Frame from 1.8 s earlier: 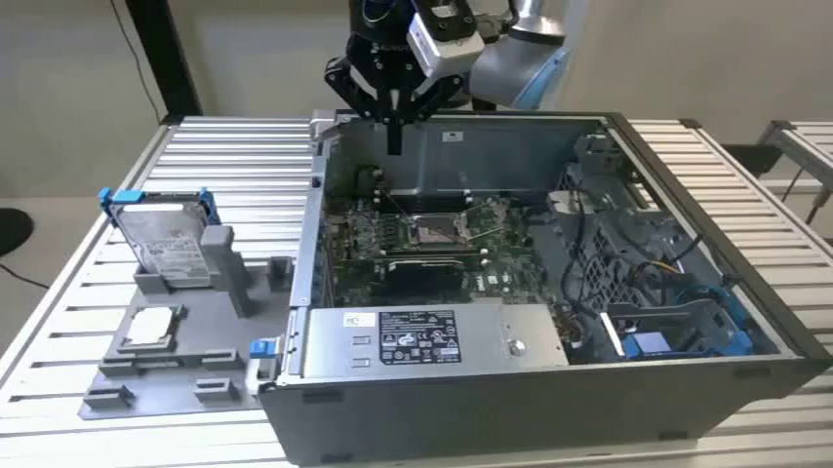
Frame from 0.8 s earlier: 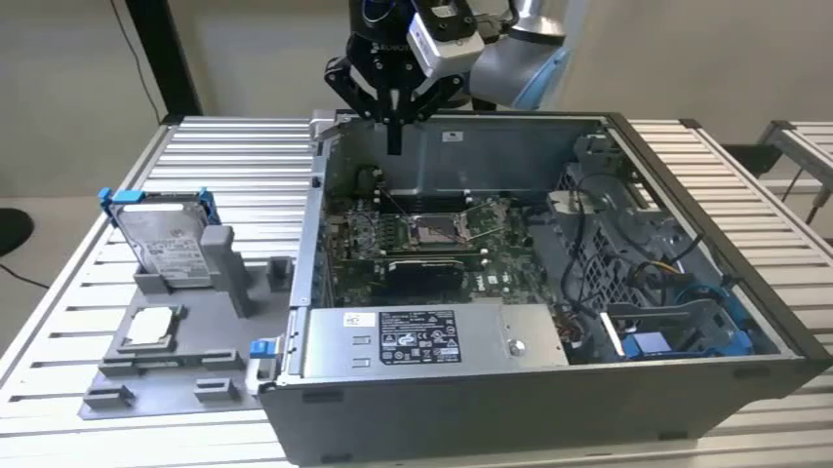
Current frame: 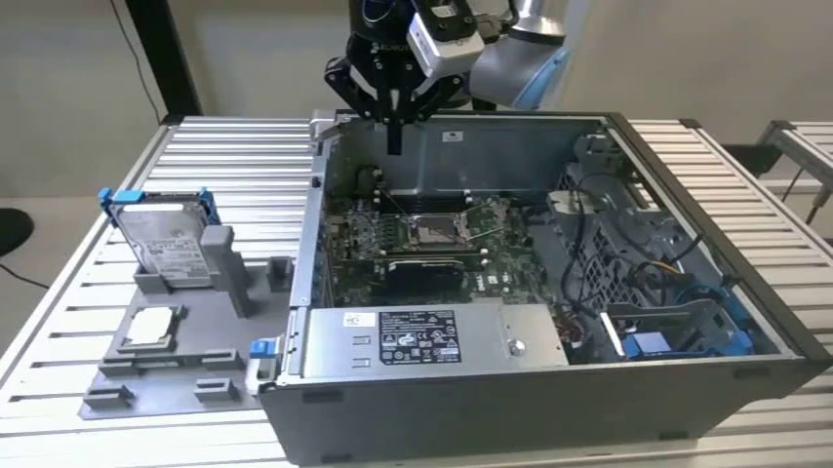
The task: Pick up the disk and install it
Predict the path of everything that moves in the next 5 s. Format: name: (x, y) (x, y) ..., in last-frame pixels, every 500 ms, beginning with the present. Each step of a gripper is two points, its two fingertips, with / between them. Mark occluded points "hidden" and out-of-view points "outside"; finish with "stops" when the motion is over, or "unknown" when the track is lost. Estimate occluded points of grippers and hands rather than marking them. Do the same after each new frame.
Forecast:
gripper: (395, 150)/(395, 150) (394, 150)/(394, 150) (391, 150)/(391, 150) (383, 150)/(383, 150) (374, 149)/(374, 149) (365, 148)/(365, 148) (353, 147)/(353, 147) (340, 147)/(340, 147) (326, 144)/(326, 144) (308, 143)/(308, 143) (290, 143)/(290, 143)

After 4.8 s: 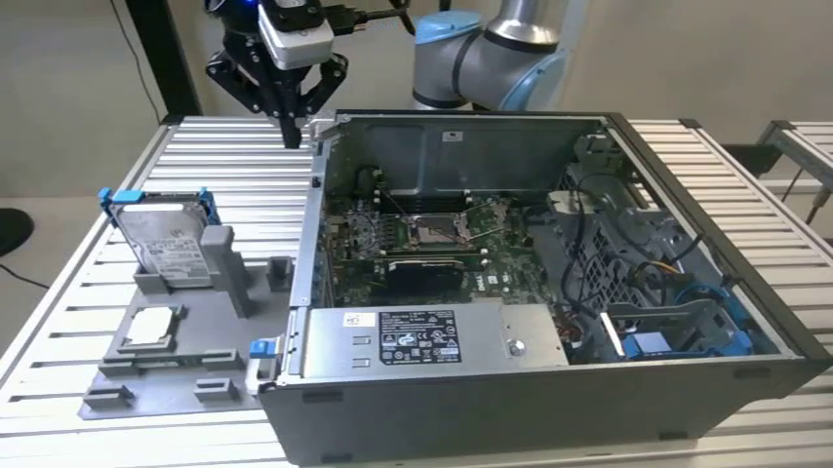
gripper: (297, 143)/(297, 143) (278, 144)/(278, 144) (263, 144)/(263, 144) (249, 144)/(249, 144) (238, 144)/(238, 144) (228, 145)/(228, 145) (211, 145)/(211, 145) (193, 145)/(193, 145) (171, 145)/(171, 145) (151, 145)/(151, 145) (134, 146)/(134, 146)

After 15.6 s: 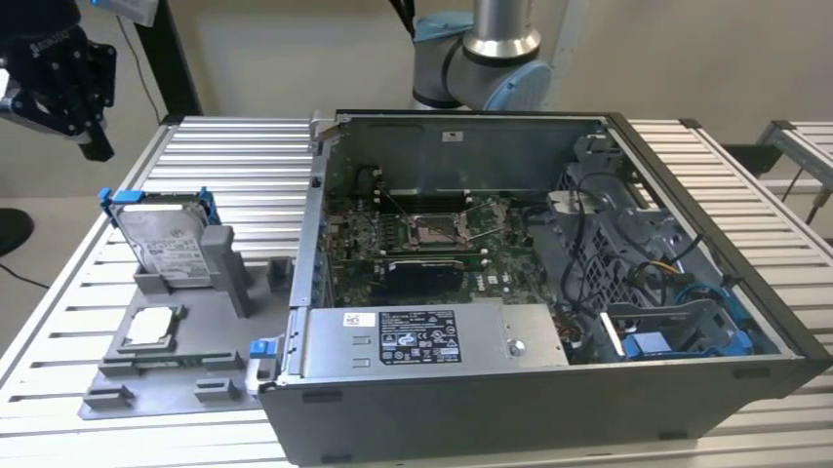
gripper: (99, 155)/(99, 155) (101, 156)/(101, 156) (103, 156)/(103, 156) (102, 156)/(102, 156) (102, 156)/(102, 156) (102, 156)/(102, 156) (115, 122)/(75, 171) stops

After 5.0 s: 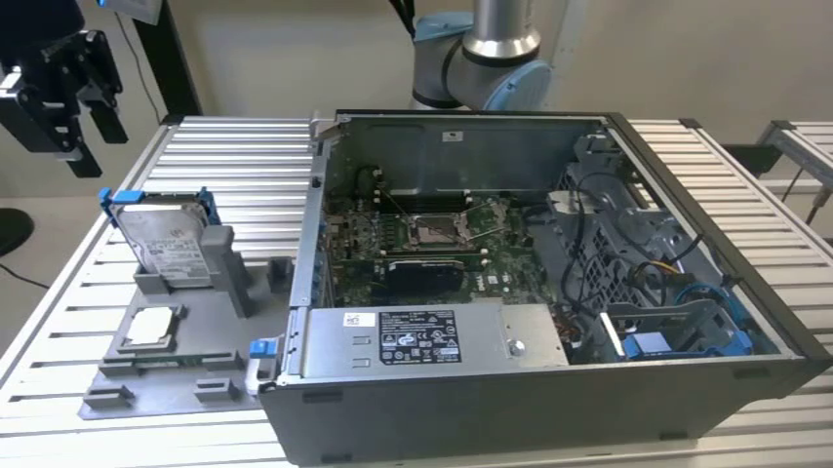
gripper: (116, 125)/(77, 174) (120, 132)/(82, 181) (122, 139)/(87, 189) (125, 146)/(92, 196) (128, 153)/(96, 204) (131, 160)/(101, 210) (135, 165)/(106, 216) (138, 170)/(111, 221) (141, 175)/(116, 226) (142, 179)/(119, 230) (145, 183)/(123, 235)

